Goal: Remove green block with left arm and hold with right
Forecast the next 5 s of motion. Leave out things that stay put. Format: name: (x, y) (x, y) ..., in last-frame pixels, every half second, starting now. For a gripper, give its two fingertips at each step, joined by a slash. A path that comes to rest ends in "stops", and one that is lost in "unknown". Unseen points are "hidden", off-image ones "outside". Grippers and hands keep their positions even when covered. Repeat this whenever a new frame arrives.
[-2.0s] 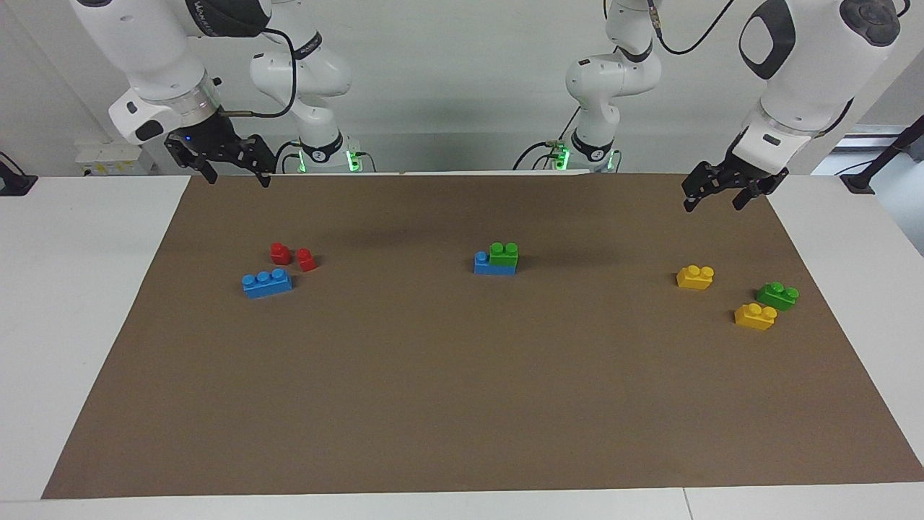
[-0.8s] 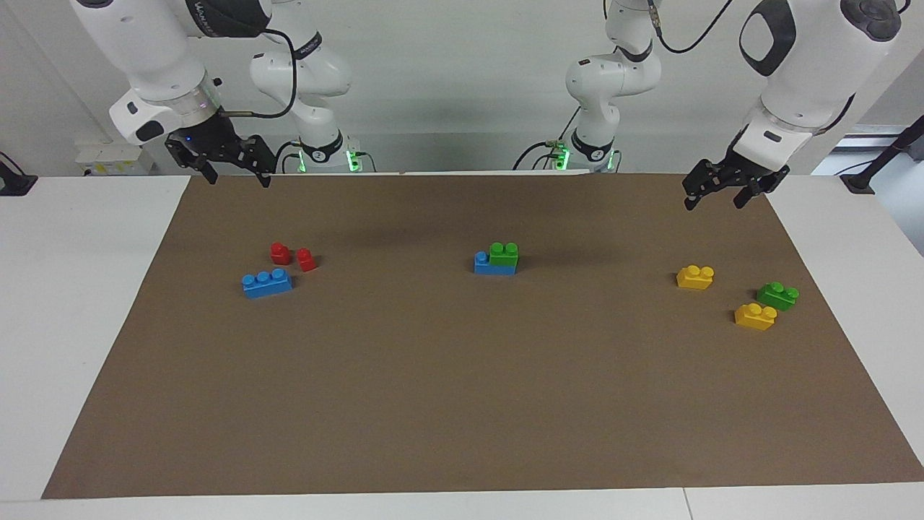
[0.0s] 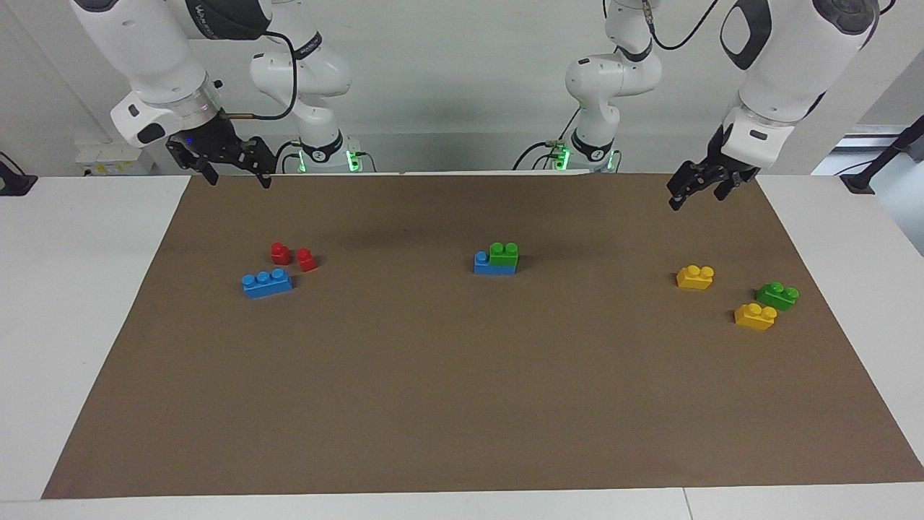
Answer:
robot's left gripper: (677, 206)/(719, 197) (649, 212)/(675, 189) (605, 214)/(617, 184) (571, 211)/(571, 179) (540, 231)/(535, 199) (526, 254)/(518, 223) (521, 264)/(513, 233) (517, 265)/(509, 235) stops
robot's right gripper: (217, 181)/(266, 184) (217, 181)/(265, 188) (300, 188)/(327, 212) (367, 202)/(381, 231) (411, 204)/(416, 236) (434, 209)/(435, 240) (450, 216)/(451, 248) (460, 226)/(459, 257) (465, 238)/(463, 267) (474, 245)/(472, 274) (478, 243)/(480, 271)

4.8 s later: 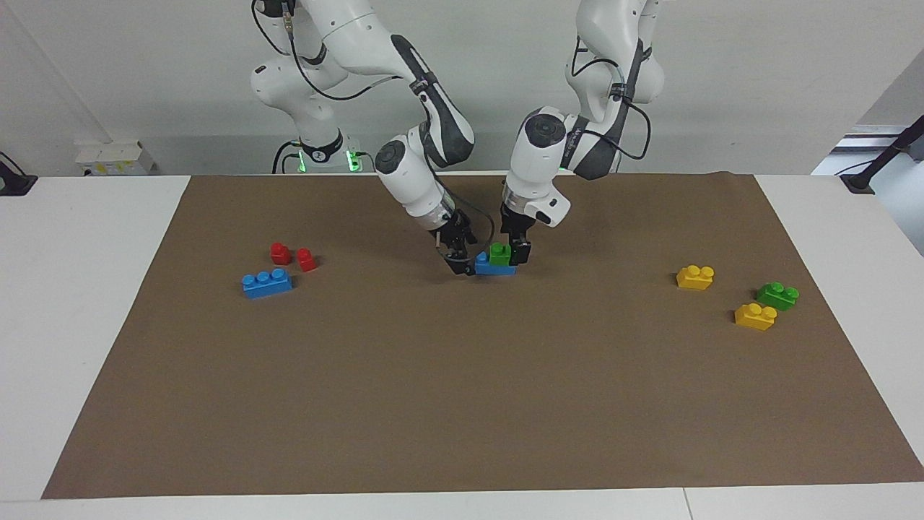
green block: (504, 254) (504, 254) (504, 249) (504, 247) (502, 248) (504, 245) (532, 239) (586, 248) (649, 254) (678, 275) (686, 300)
long blue block: (495, 264) (495, 264) (495, 259) (495, 257) (494, 259) (496, 259) (497, 259) (468, 262) (384, 273) (335, 287) (314, 296)
robot's left gripper: (513, 266)/(504, 237) (514, 267)/(505, 237) (514, 267)/(505, 238) (513, 267)/(504, 239) (508, 260)/(505, 249) (509, 258)/(507, 247) (539, 245)/(536, 234) (592, 259)/(590, 247) (661, 266)/(661, 254) (688, 284)/(688, 273) (691, 310)/(692, 299)
robot's right gripper: (477, 244)/(477, 272) (479, 245)/(481, 273) (482, 256)/(482, 269) (482, 257)/(483, 268) (480, 260)/(481, 270) (481, 260)/(482, 270) (481, 259)/(482, 269) (461, 264)/(462, 275) (370, 277)/(370, 289) (321, 288)/(321, 300) (302, 300)/(302, 312)

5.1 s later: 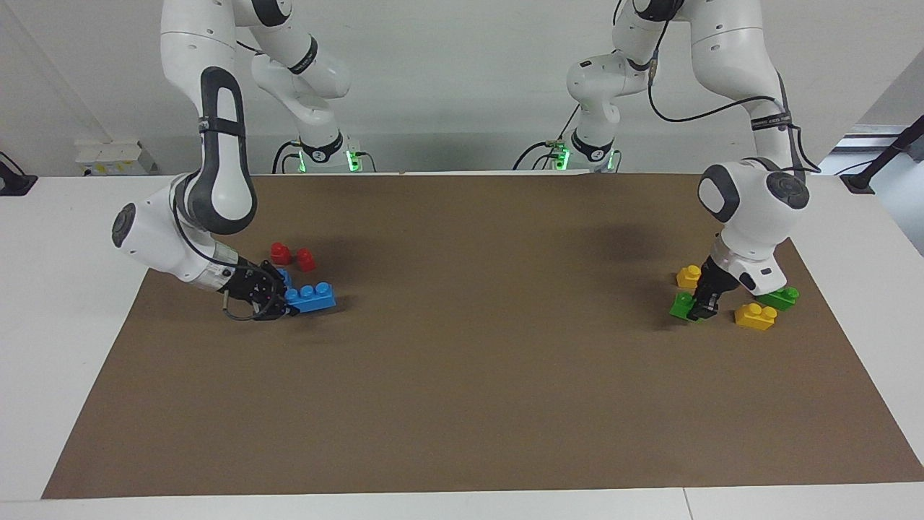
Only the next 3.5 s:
robot's left gripper: (694, 316)/(695, 305) (698, 329)/(701, 318) (698, 335)/(706, 306) (706, 323)/(717, 294) (706, 289)/(735, 267) (708, 231)/(750, 221) (690, 208)/(735, 202) (686, 206)/(730, 200)
robot's right gripper: (299, 301)/(299, 313) (291, 304)/(292, 316) (292, 306)/(292, 318) (294, 308)/(295, 320) (290, 294)/(292, 325) (272, 276)/(280, 307) (241, 246)/(271, 262) (212, 206)/(257, 209)

